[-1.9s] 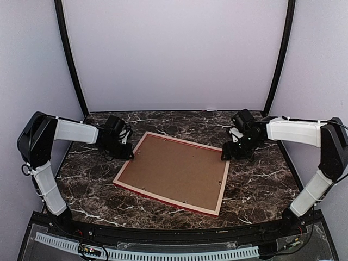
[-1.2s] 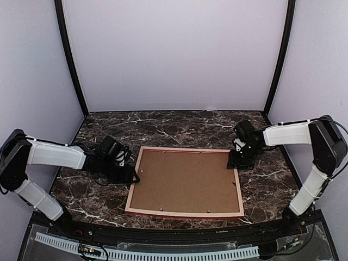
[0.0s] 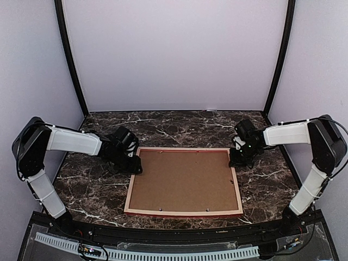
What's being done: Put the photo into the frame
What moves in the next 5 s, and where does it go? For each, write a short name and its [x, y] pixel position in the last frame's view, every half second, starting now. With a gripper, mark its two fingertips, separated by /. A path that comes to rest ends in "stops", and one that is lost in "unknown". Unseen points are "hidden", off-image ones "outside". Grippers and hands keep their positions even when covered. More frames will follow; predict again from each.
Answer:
robot's left gripper: [133, 171]/[142, 171] [134, 171]/[139, 171] [133, 171]/[142, 172] [129, 175]/[138, 175] [131, 176]/[137, 175] [131, 175]/[135, 175] stops
robot's right gripper: [230, 165]/[233, 165] [230, 165]/[233, 165] [229, 165]/[233, 165] [228, 164]/[237, 165] [228, 162]/[238, 162] [225, 169]/[237, 170] [225, 179]/[237, 180] [228, 184]/[238, 185] stops

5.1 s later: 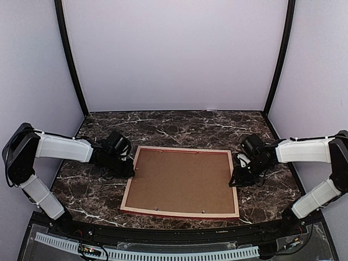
red picture frame with photo: [182, 179] [182, 179] [182, 178] [181, 177] [181, 177] [181, 177] [181, 177] [181, 177] [180, 176] [180, 176] [176, 170]
robot's left gripper: [130, 174]/[134, 174] [130, 174]/[134, 174] [130, 174]/[134, 174] [130, 174]/[134, 174] [130, 174]/[134, 174] [130, 174]/[134, 174] [130, 174]/[134, 174] [130, 174]/[133, 174] [129, 174]/[134, 174] [125, 168]/[141, 167] [135, 152]/[151, 152]
robot's right gripper: [230, 184]/[237, 185] [231, 185]/[237, 185] [232, 183]/[236, 183] [230, 182]/[235, 182] [232, 180]/[235, 180] [227, 178]/[234, 178] [227, 181]/[234, 180] [228, 180]/[233, 180] [227, 180]/[234, 179] [228, 184]/[237, 184] [224, 178]/[227, 178]

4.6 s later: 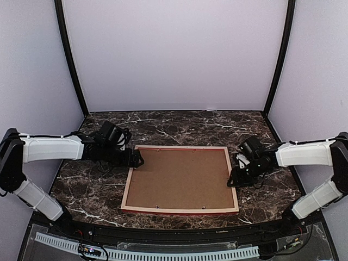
red picture frame with photo: [180, 176] [174, 168] [172, 161] [172, 162] [171, 164] [169, 162] [166, 155] [165, 140] [163, 121] [156, 134] [158, 144]
robot's left gripper: [127, 164]/[144, 162] [141, 149]/[156, 152] [176, 165]/[187, 184] [181, 174]/[186, 198] [175, 175]/[178, 193] [173, 179]/[174, 188] [177, 165]/[178, 172] [182, 138]/[184, 145] [168, 98]/[172, 104] [155, 102]/[158, 106] [158, 111]/[160, 115]
robot's right gripper: [228, 185]/[236, 185] [220, 173]/[223, 173] [219, 160]/[222, 160] [221, 161]/[224, 162] [220, 163]/[224, 163] [215, 154]/[223, 157] [219, 132]/[228, 136] [224, 108]/[233, 112] [232, 93]/[243, 98] [230, 88]/[240, 92] [220, 81]/[228, 73]

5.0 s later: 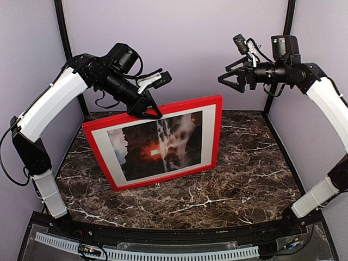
red picture frame with photo: [158, 145] [159, 149] [160, 150] [161, 149] [165, 142] [175, 131] [184, 129] [184, 144] [183, 146] [183, 148] [182, 150]
robot's left gripper: [159, 113]/[160, 116] [162, 115]/[163, 119] [164, 116]/[165, 120] [165, 116]/[165, 120] [156, 94]/[164, 108] [116, 65]/[138, 76] [127, 107]/[149, 114] [131, 112]/[152, 117] [130, 115]/[151, 121] [111, 123]/[132, 126] [86, 129]/[107, 126]
robot's right gripper: [218, 80]/[225, 70] [196, 102]/[201, 87] [191, 116]/[195, 103] [193, 117]/[195, 110] [194, 115]/[194, 112] [204, 102]/[207, 101] [210, 112]/[213, 114] [216, 143]/[220, 148] [219, 158]/[223, 164] [225, 135]/[240, 140] [235, 127]/[256, 128]

